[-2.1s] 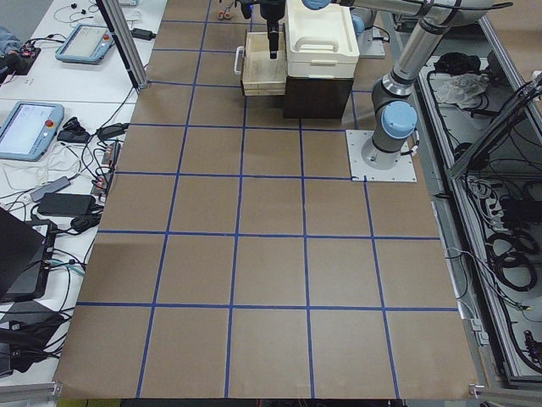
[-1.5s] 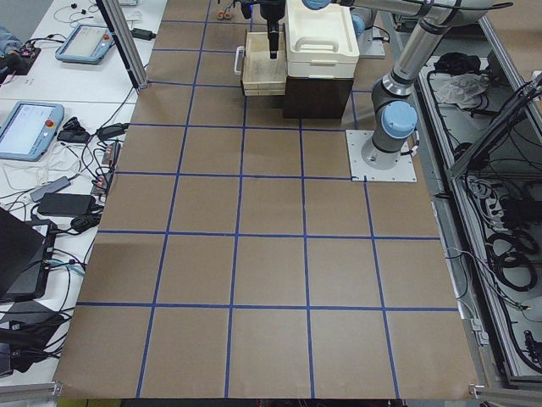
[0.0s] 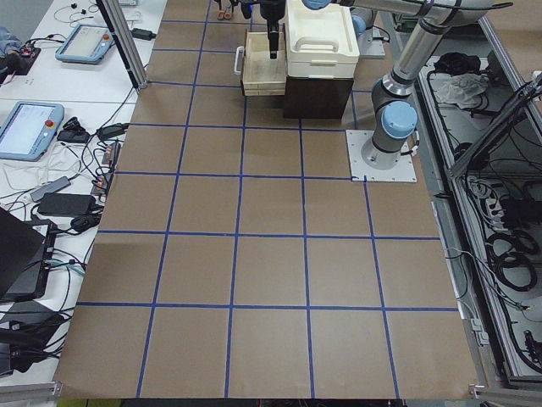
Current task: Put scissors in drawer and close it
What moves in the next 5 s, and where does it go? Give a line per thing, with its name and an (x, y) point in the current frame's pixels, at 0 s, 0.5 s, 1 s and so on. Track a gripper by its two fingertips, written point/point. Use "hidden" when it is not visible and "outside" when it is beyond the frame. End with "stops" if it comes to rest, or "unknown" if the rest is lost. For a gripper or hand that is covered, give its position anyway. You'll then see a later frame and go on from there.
orange-handled scissors: (225, 11) (227, 9) (229, 6) (230, 3) (235, 7) (245, 22) (253, 36) (259, 48) (263, 57) (264, 62) (264, 67)
left gripper: (221, 9)/(231, 10) (224, 7)/(230, 8) outside outside outside (247, 27)/(253, 28) (250, 33)/(256, 34) (256, 45)/(262, 45) (259, 52)/(267, 52) (255, 49)/(269, 49) (251, 45)/(272, 46)

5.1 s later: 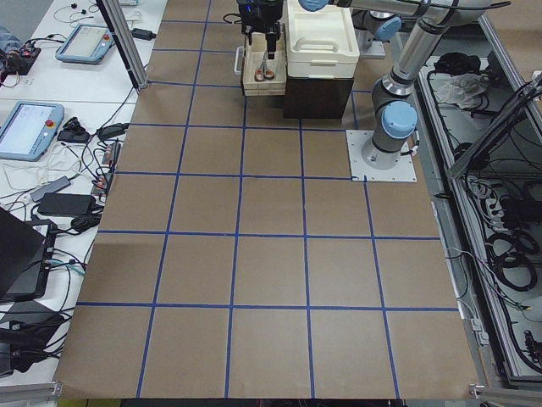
wooden drawer with white handle: (263, 63) (263, 63) (263, 63) (263, 63) (263, 63) (263, 63) (273, 63) (285, 63) (294, 63) (302, 63) (302, 63)
right gripper: (271, 59)/(271, 56) (257, 57)/(258, 53) (242, 56)/(243, 52) (224, 58)/(225, 54) (220, 64)/(221, 60) (223, 71)/(223, 68) (236, 72)/(236, 68) (252, 70)/(253, 66) (260, 70)/(261, 66) (268, 70)/(268, 66) (248, 52)/(248, 48)

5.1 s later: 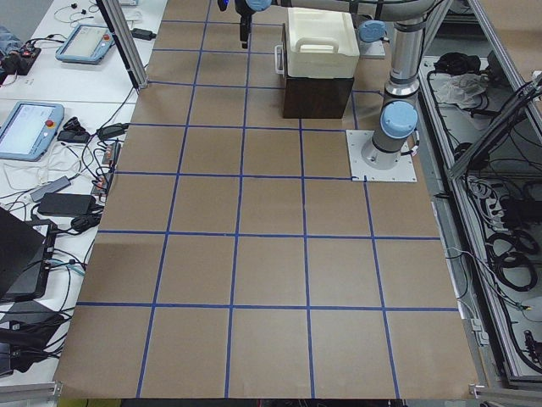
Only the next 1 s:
right gripper: (245, 48)/(245, 45) (254, 49)/(254, 46) (263, 50)/(263, 47)

